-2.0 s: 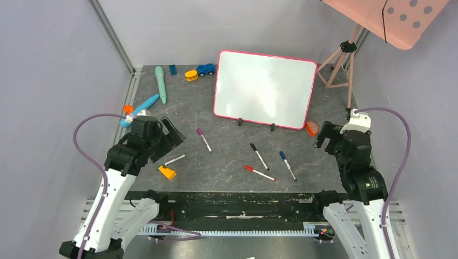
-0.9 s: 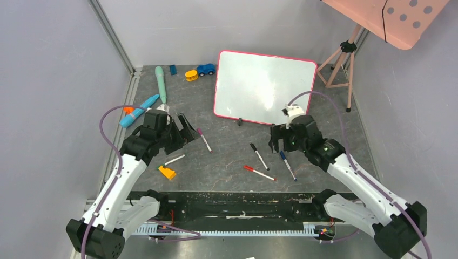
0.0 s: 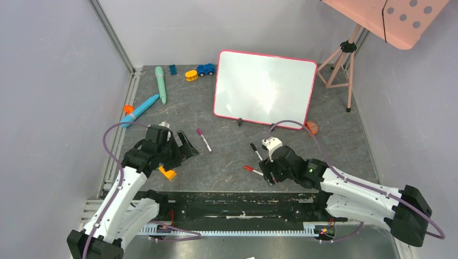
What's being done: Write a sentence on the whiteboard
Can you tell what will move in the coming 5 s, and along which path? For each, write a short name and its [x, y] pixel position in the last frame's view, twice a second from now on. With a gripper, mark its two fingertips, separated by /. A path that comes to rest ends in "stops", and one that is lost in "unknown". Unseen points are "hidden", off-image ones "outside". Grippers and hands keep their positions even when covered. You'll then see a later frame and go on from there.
white marker with red tip: [261, 174] [261, 174] [261, 170] [235, 154] [223, 148] [223, 149] [223, 148] [224, 142] [228, 120] stops
red marker cap: [248, 168] [248, 168] [255, 161] [227, 144] [213, 137] [213, 138] [213, 138] [213, 132] [214, 115] stops
robot's left gripper: [181, 163]/[197, 153] [183, 161]/[200, 151] [187, 161]/[203, 151] [205, 144]/[215, 133] [213, 135]/[216, 130] [213, 135]/[217, 130] [214, 135]/[216, 133] [215, 130]/[216, 129] [215, 110]/[215, 109] stops
robot's right gripper: [264, 177]/[277, 168] [265, 179]/[275, 173] [269, 178]/[269, 178] [241, 158]/[241, 158] [229, 156]/[229, 156] [229, 156]/[229, 156] [228, 155]/[228, 155] [226, 146]/[239, 138] [225, 120]/[234, 120] [221, 115]/[226, 115] [221, 116]/[224, 116]

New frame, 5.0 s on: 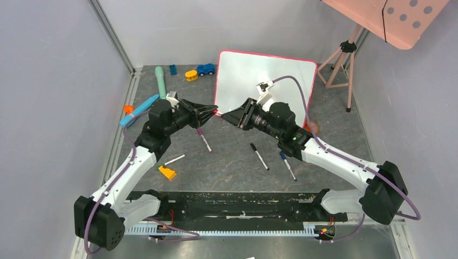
white marker with red tip: [229, 117] [232, 119] [250, 126] [266, 135] [268, 136] [271, 138] [309, 115] [330, 110] [330, 104] stops
red marker cap: [214, 112] [212, 113] [195, 118] [191, 137] [190, 149] [188, 153] stops
robot's left gripper: [217, 109]/[217, 107] [216, 109]/[216, 108] [196, 116]/[196, 114] [192, 139]/[193, 138] [190, 152]/[193, 149] [187, 149]/[200, 135] [200, 121]/[212, 111] [205, 87]/[215, 82] [212, 82]/[220, 81] [223, 83]/[227, 84] [226, 88]/[226, 88]
robot's right gripper: [221, 116]/[224, 116] [225, 118]/[225, 118] [247, 126]/[248, 126] [262, 136]/[263, 135] [263, 136]/[264, 136] [265, 139]/[266, 139] [310, 111]/[311, 111] [329, 112]/[330, 113] [328, 101]/[329, 101] [325, 98]/[326, 98] [322, 97]/[323, 97]

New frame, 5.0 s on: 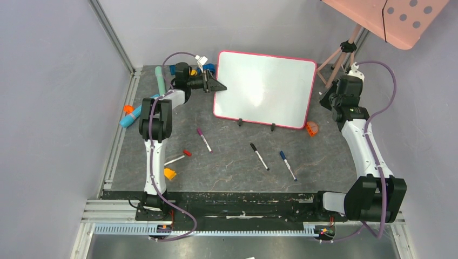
white marker with red tip: [328, 102] [328, 101] [326, 102] [320, 103] [316, 100] [319, 99] [320, 102] [320, 107] [322, 115] [323, 115] [322, 101]
pink-framed whiteboard: [264, 89] [263, 90] [256, 92] [249, 94] [246, 103] stops
robot's left gripper: [225, 88]/[226, 88] [225, 95]/[225, 95] [219, 100]/[219, 100] [214, 105]/[214, 105] [209, 114]/[209, 115] [206, 116]/[210, 120] [204, 114]/[211, 116] [192, 112]/[203, 112] [192, 122]/[200, 122] [193, 127]/[201, 125] [194, 121]/[201, 116]
robot's right gripper: [322, 97]/[323, 97] [322, 96]/[323, 96] [320, 98]/[321, 98] [313, 101]/[314, 101] [308, 99]/[309, 100] [311, 100]/[312, 100] [313, 99]/[314, 100] [313, 106]/[314, 106] [317, 112]/[318, 112] [319, 112]/[320, 113] [319, 95]/[320, 95]

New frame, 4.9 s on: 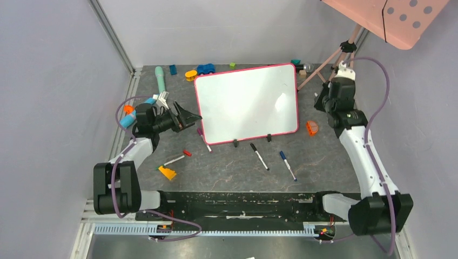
white marker with red tip: [322, 102] [325, 96] [322, 96] [321, 97] [320, 99] [315, 101] [311, 109] [310, 113] [310, 119] [310, 125] [310, 130]
pink-framed whiteboard: [248, 103] [248, 103] [248, 103] [248, 103] [248, 103] [247, 102] [249, 102] [249, 104] [250, 107] [250, 110] [248, 113]
robot's left gripper: [194, 122]/[201, 117] [193, 115]/[200, 113] [201, 119]/[204, 120] [207, 123]/[208, 124] [208, 119]/[209, 120] [209, 118]/[209, 118] [212, 120]/[212, 120] [211, 122]/[211, 122] [211, 123]/[211, 123] [212, 126]/[212, 126] [217, 131]/[217, 132]
robot's right gripper: [318, 98]/[319, 99] [319, 92]/[320, 92] [315, 94]/[316, 94] [319, 96]/[320, 97] [312, 102]/[313, 102] [306, 103]/[307, 103] [301, 113]/[302, 113] [301, 117]/[302, 117] [300, 126]/[301, 126] [303, 129]/[304, 129] [301, 133]/[302, 133]

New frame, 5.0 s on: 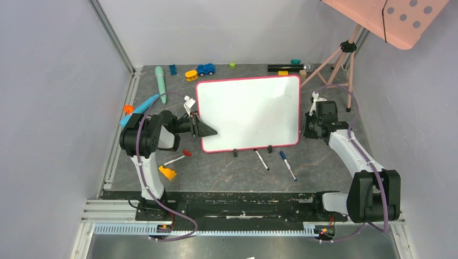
white marker with red tip: [310, 130] [316, 125] [320, 120] [322, 112] [323, 98] [316, 90] [306, 89] [298, 90] [292, 90] [273, 96] [270, 104]
robot's right gripper: [301, 133]/[302, 133] [309, 126]/[310, 126] [315, 120]/[316, 120] [317, 110]/[318, 110] [318, 95]/[320, 95] [315, 90]/[316, 90] [298, 87]/[299, 87] [294, 88]/[295, 88] [289, 88]/[290, 88] [268, 96]/[269, 96] [269, 100]/[270, 100]

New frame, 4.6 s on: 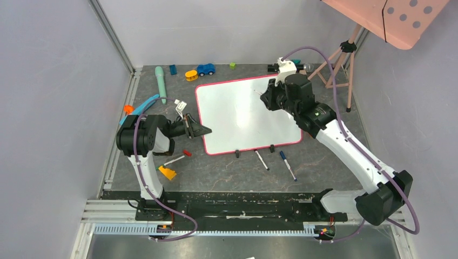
white marker with red tip: [266, 97] [272, 107] [272, 113] [258, 113] [243, 112] [239, 109] [231, 105] [224, 105] [223, 107] [224, 110] [228, 113]
robot's right gripper: [263, 96]/[264, 96] [271, 104]/[273, 104] [269, 111]/[271, 111] [253, 116]/[254, 116] [241, 112]/[242, 112] [235, 109]/[236, 108] [228, 103]/[229, 103] [221, 104]/[222, 104] [220, 105]/[221, 105] [222, 110]/[223, 109] [230, 115]/[231, 114]

